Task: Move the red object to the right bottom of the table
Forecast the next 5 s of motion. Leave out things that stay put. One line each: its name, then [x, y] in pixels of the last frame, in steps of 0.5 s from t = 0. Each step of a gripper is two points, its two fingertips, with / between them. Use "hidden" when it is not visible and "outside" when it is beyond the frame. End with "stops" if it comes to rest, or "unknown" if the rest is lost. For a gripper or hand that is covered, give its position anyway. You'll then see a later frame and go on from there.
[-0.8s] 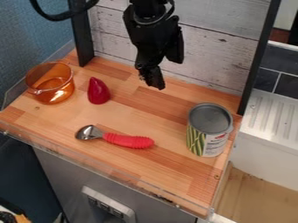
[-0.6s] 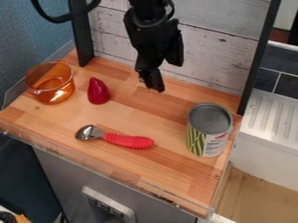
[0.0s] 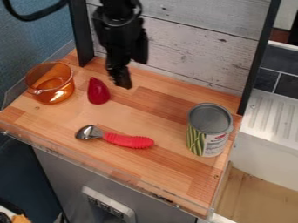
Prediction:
dark red cone-shaped toy: [98, 92] [98, 92] [98, 92] [98, 93] [99, 93] [99, 75] [118, 90] [136, 130] [149, 152] [158, 162] [160, 163]
black robot gripper: [126, 88]/[142, 63] [100, 88]/[114, 67] [87, 97]/[98, 76] [89, 103]/[99, 83] [92, 101]/[101, 84] [92, 84]/[100, 66] [110, 102]/[120, 79] [126, 144]/[140, 117] [140, 165]/[153, 140] [149, 174]/[162, 149] [147, 164]/[162, 137]

